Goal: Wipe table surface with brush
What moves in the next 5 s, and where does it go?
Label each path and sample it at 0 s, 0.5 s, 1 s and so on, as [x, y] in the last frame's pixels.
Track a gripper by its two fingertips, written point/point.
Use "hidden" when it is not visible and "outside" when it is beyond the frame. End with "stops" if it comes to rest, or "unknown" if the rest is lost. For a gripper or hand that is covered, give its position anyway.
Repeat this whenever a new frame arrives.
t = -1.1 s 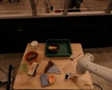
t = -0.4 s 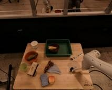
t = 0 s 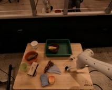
white dish brush with black bristles: [73, 69] [67, 72] [72, 75] [76, 72] [72, 68] [68, 72] [74, 75] [75, 71] [71, 70] [70, 71] [70, 71]
robot's right gripper: [77, 69]/[77, 69] [71, 72]/[71, 71] [76, 75]/[76, 74] [81, 73]/[81, 72] [77, 69]/[76, 68] [73, 73]/[73, 72] [79, 75]/[79, 74] [79, 70]/[79, 70] [75, 71]/[74, 70] stops

